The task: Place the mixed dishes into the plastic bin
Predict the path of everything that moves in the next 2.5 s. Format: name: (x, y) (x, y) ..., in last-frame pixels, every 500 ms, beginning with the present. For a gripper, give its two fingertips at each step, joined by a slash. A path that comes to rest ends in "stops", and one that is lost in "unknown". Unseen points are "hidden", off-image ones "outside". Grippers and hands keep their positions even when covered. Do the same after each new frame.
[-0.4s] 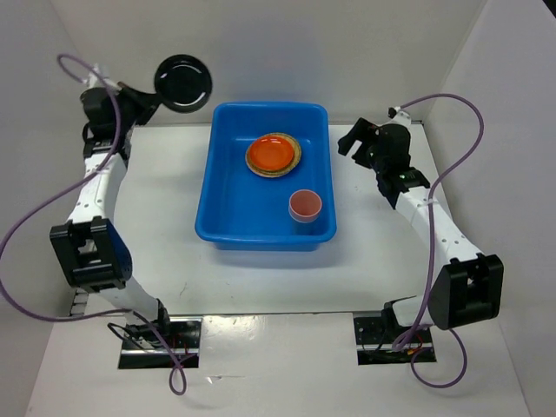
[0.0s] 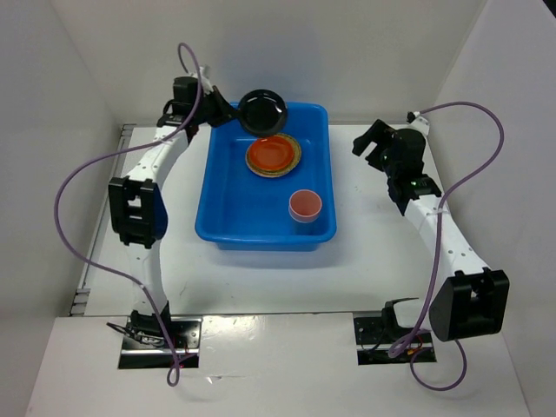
black plate: (262, 113) (269, 140) (269, 150) stops
robot's left gripper: (240, 114)/(240, 114) (254, 142)/(254, 142) (243, 150)/(264, 142) (229, 105)/(258, 103) (210, 162)/(239, 163) (197, 170)/(227, 169)
robot's right gripper: (356, 140)/(379, 154) (357, 144)/(381, 157) (357, 143)/(381, 157) (356, 145)/(380, 159) (356, 155)/(380, 169) (355, 162)/(379, 175)

